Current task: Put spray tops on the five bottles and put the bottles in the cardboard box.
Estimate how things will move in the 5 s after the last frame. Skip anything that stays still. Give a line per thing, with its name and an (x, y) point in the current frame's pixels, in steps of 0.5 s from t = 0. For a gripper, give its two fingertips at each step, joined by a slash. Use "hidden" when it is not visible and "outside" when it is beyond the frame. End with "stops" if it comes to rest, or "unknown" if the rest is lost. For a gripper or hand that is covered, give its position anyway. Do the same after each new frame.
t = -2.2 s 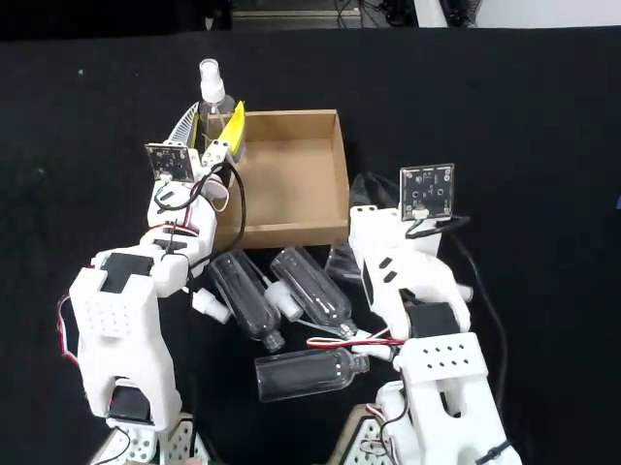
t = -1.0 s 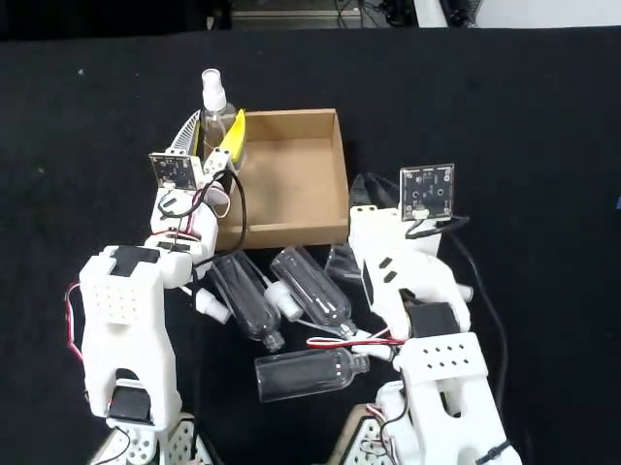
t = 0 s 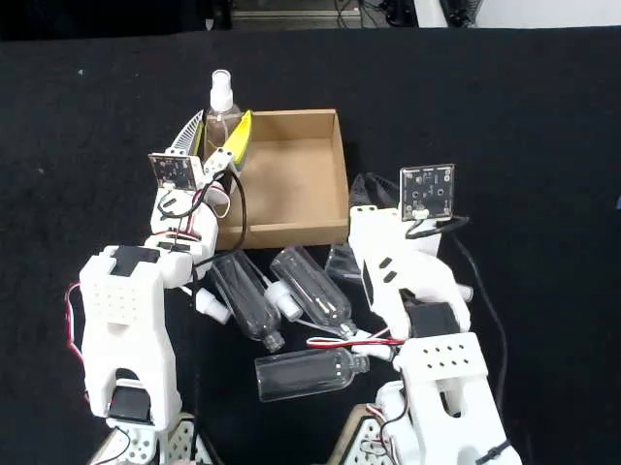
left gripper: (204, 110)/(250, 110) (193, 110)/(250, 113) (183, 110)/(249, 116) (172, 122)/(245, 129) (153, 143)/(231, 146) (150, 185)/(216, 183) (131, 214)/(174, 204) (130, 237)/(164, 236) (155, 254)/(187, 259) (167, 250)/(201, 254) (173, 241)/(213, 243)

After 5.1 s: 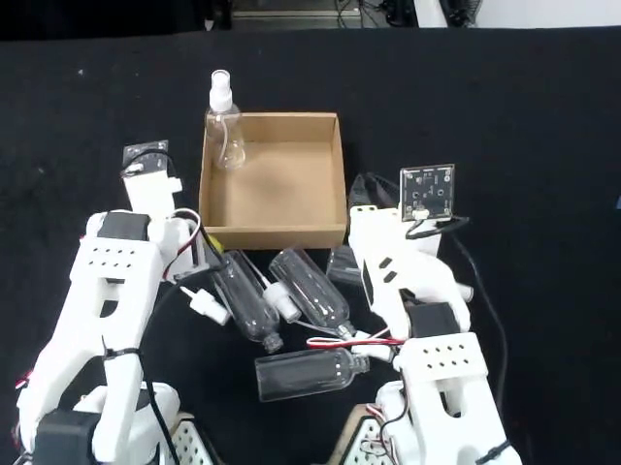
clear plastic bottle: (245, 298) (245, 298) (240, 317) (239, 320) (239, 320) (239, 324) (240, 329) (240, 329) (240, 328) (241, 326) (241, 324)
white spray top with tube: (192, 294) (192, 294) (168, 323) (160, 336) (160, 336) (159, 339) stops
left gripper: (175, 239)/(215, 240) (191, 244)/(232, 243) (165, 262)/(203, 258) (164, 253)/(188, 262) (214, 276)/(214, 312) (232, 298)/(227, 338) (222, 306)/(221, 346) (232, 306)/(232, 346) (251, 306)/(253, 346) (262, 305)/(264, 342) (268, 304)/(271, 338)
right gripper: (359, 175)/(370, 173) (359, 175)/(370, 173) (359, 175)/(370, 173) (364, 175)/(375, 173) (387, 171)/(398, 170) (390, 168)/(401, 166) (390, 168)/(401, 166) (414, 185)/(425, 184) (451, 215)/(462, 215) (453, 223)/(463, 223) (454, 230)/(465, 229)

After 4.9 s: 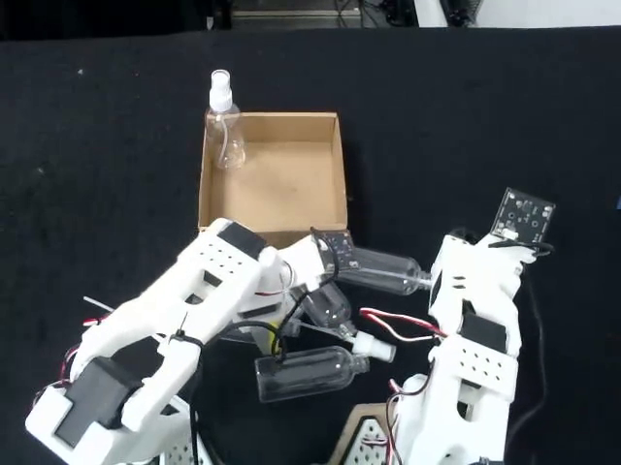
clear plastic bottle: (242, 325) (237, 320) (232, 315) (227, 310) (221, 311) (218, 311) (218, 307) (219, 300) (211, 289) (143, 276) (83, 284)
white spray top with tube: (160, 342) (160, 342) (160, 342) (160, 342) (160, 342) (160, 342) (160, 351) (159, 366) (160, 377) stops
left gripper: (270, 305)/(273, 340) (262, 299)/(267, 332) (255, 293)/(260, 325) (247, 287)/(254, 317) (243, 291)/(251, 321) (239, 291)/(246, 328) (238, 286)/(245, 326) (239, 279)/(246, 315) (228, 267)/(237, 300) (142, 251)/(167, 275) (68, 257)/(109, 271)
right gripper: (454, 230)/(465, 229) (454, 230)/(465, 229) (454, 230)/(465, 229) (454, 230)/(465, 229) (455, 230)/(465, 229) (455, 230)/(466, 229) (455, 230)/(466, 229) (455, 230)/(466, 229) (455, 230)/(466, 229) (422, 222)/(435, 219) (309, 253)/(323, 241)

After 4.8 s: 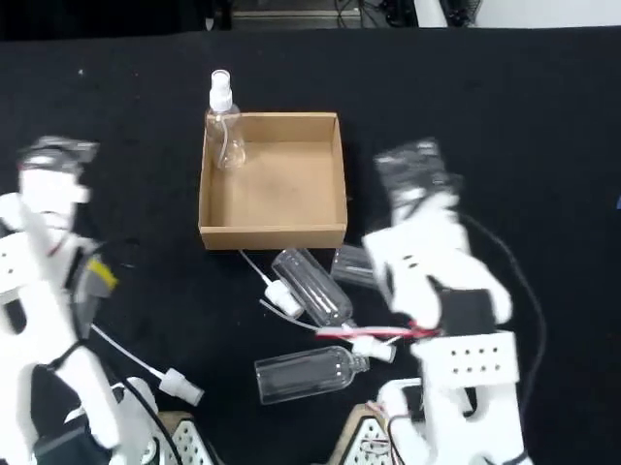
clear plastic bottle: (83, 284) hidden hidden hidden hidden hidden (35, 257) (95, 251) (136, 250) (140, 254) (140, 254)
white spray top with tube: (161, 374) (161, 374) (161, 374) (161, 374) (164, 372) (176, 360) (248, 303) (409, 277) (521, 277) (565, 290) (560, 280)
left gripper: (68, 257)/(109, 271) outside outside outside outside outside (2, 227)/(37, 212) (69, 226)/(106, 214) (115, 228)/(154, 217) stops
right gripper: (374, 211)/(388, 205) (212, 315)/(225, 295) (198, 344)/(213, 325) (185, 373)/(200, 354) (177, 393)/(192, 374) (188, 379)/(203, 357) (257, 323)/(275, 303) (412, 300)/(434, 286) (527, 300)/(545, 284) (583, 306)/(588, 281) (575, 299)/(585, 274)

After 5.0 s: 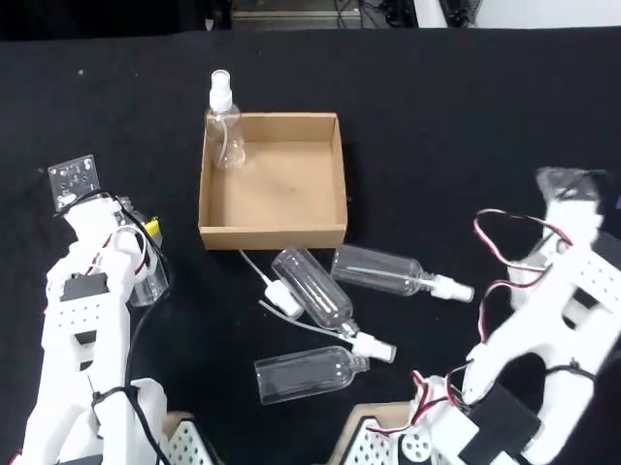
clear plastic bottle: (140, 254) (136, 254) (132, 255) (132, 255) (132, 255) (132, 255) (132, 255) (132, 255) (132, 255) (140, 247) (152, 234)
white spray top with tube: (560, 280) (554, 291) (543, 300) (543, 307) (549, 318) (547, 327) (544, 337) (529, 337) (530, 321) (477, 252) (377, 152)
left gripper: (117, 232)/(156, 221) (114, 232)/(152, 221) (109, 233)/(147, 222) (109, 233)/(147, 222) (109, 233)/(147, 222) (109, 233)/(147, 222) (109, 233)/(147, 222) (109, 233)/(147, 222) (109, 233)/(147, 221) (115, 224)/(158, 214) (126, 209)/(175, 202)
right gripper: (575, 299)/(585, 274) (559, 313)/(558, 291) (537, 325)/(519, 306) (530, 326)/(521, 305) (526, 327)/(531, 302) (523, 332)/(532, 308) (519, 336)/(532, 314) (512, 322)/(533, 314) (517, 296)/(545, 299) (461, 224)/(495, 227) (355, 122)/(399, 121)

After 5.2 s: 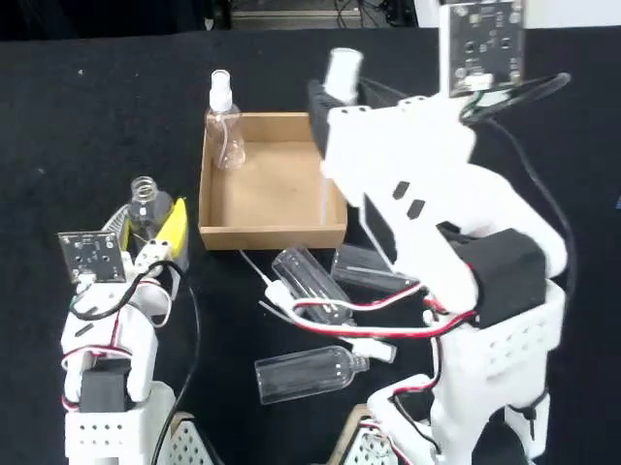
clear plastic bottle: (157, 229) (196, 236) (229, 239) (252, 236) (257, 235) (257, 235) (257, 235) (257, 234) (249, 229) (211, 209) (168, 169)
white spray top with tube: (337, 111) (317, 94) (298, 89) (282, 102) (258, 124) (252, 162) (258, 198) (255, 197) (246, 194) (200, 177) (136, 142)
left gripper: (130, 203)/(181, 198) (173, 209)/(224, 213) (210, 207)/(260, 221) (237, 195)/(284, 217) (241, 193)/(289, 216) (240, 194)/(290, 215) (239, 194)/(291, 213) (238, 191)/(292, 208) (229, 185)/(284, 201) (182, 169)/(241, 175) (120, 143)/(186, 135)
right gripper: (312, 81)/(361, 79) (294, 67)/(343, 64) (276, 63)/(327, 57) (257, 75)/(314, 65) (228, 99)/(278, 84) (223, 127)/(269, 104) (255, 147)/(296, 120) (347, 147)/(364, 140) (369, 193)/(380, 191) (368, 200)/(379, 198) (368, 200)/(379, 198)

